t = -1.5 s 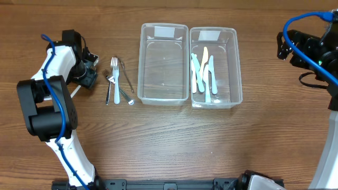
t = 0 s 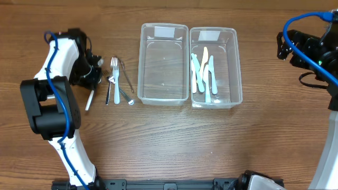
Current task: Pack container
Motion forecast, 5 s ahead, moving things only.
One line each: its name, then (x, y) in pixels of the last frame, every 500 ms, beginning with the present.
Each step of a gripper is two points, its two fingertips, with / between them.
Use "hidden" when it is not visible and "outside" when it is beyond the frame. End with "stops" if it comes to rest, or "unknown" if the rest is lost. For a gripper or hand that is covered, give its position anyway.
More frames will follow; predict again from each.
white plastic fork: (93, 89) (120, 83) (146, 77) (173, 71) stops
light blue plastic fork: (116, 83) (116, 83) (116, 83) (116, 83) (116, 83) (116, 83) (117, 84) (117, 85) (118, 88) (121, 85) (123, 83)
metal fork with rounded handle: (118, 88) (118, 88) (118, 88) (118, 88) (118, 88) (118, 88) (117, 89) (116, 91) (117, 94) stops
robot's left gripper: (95, 90)/(95, 90) (126, 48)/(126, 48) (169, 55)/(177, 56) (113, 54)/(141, 53) (107, 72)/(121, 70) (112, 88)/(125, 86) (113, 93)/(125, 90) (117, 92)/(120, 91) (118, 94)/(120, 93) (118, 85)/(120, 85) (123, 59)/(123, 59)

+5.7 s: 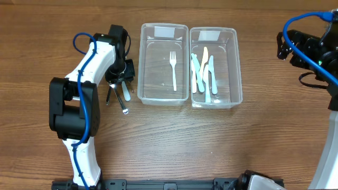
light blue plastic fork: (123, 83) (122, 83) (124, 79) (139, 54) (150, 50) (160, 59) (164, 63) stops
metal fork with rounded handle: (117, 95) (117, 95) (116, 96) (115, 96) (115, 96) (115, 96) (115, 96) (114, 96) (114, 96) (114, 97) (125, 94)
robot's left gripper: (123, 83)/(130, 81) (120, 89)/(127, 87) (122, 88)/(123, 88) (127, 54)/(128, 54) (159, 56)/(170, 57) (133, 58)/(146, 57) (100, 73)/(112, 70) (110, 98)/(121, 94) (111, 98)/(119, 95) (114, 95)/(115, 95) (113, 86)/(114, 86)

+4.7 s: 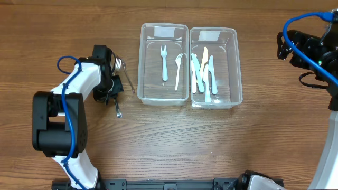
light blue plastic fork: (164, 63) (164, 63) (164, 63) (162, 63) (157, 63) stops
metal fork with rounded handle: (115, 97) (132, 91) (149, 86) (162, 81) stops
long dark metal fork: (112, 82) hidden hidden hidden (113, 82) (113, 83) (113, 83) (112, 82) (110, 86) (125, 73) (152, 50)
robot's left gripper: (115, 96)/(115, 96) (112, 68)/(112, 68) (153, 55)/(153, 55) (146, 69)/(161, 70) (93, 60)/(115, 61) (101, 81)/(115, 84) (103, 81)/(116, 83) (105, 81)/(116, 82) (110, 88)/(110, 88) (109, 71)/(109, 71) (156, 46)/(156, 46)

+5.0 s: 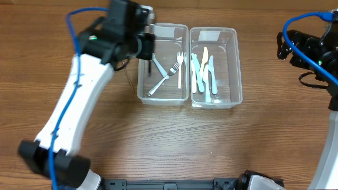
long dark metal fork: (151, 49) (169, 63) (172, 69) stops
slim metal fork: (126, 74) (126, 74) (126, 74) (126, 74) (126, 74) (126, 74) (124, 76) (127, 64) (142, 57) (162, 68) (172, 73)
robot's left gripper: (152, 45)/(152, 45) (169, 58)/(176, 59) (119, 49)/(137, 48) (117, 69)/(131, 65) (123, 72)/(129, 70) (122, 72)/(127, 70) (124, 73)/(124, 73) (120, 59)/(120, 59) (156, 42)/(157, 42) (159, 59)/(169, 59) (87, 49)/(116, 47)

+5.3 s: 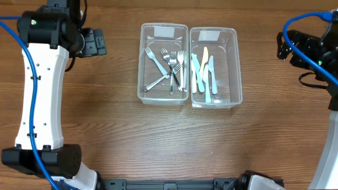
robot's left gripper: (68, 54)/(100, 47) (68, 54)/(100, 47) (68, 54)/(100, 47) (68, 54)/(100, 47) (68, 54)/(100, 47) (68, 54)/(100, 47) (68, 54)/(100, 47) (68, 54)/(100, 47) (74, 44)/(109, 41) (40, 64)/(78, 54) (60, 116)/(89, 106)
robot's right gripper: (279, 35)/(309, 43) (279, 35)/(309, 43) (279, 35)/(310, 43) (275, 53)/(314, 50) (229, 110)/(254, 106) (226, 115)/(250, 112) stops

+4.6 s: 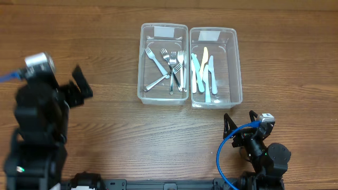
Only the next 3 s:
robot's left gripper: (43, 80)/(79, 69) (63, 120)/(91, 110) (70, 124)/(96, 114) (65, 124)/(91, 113) stops

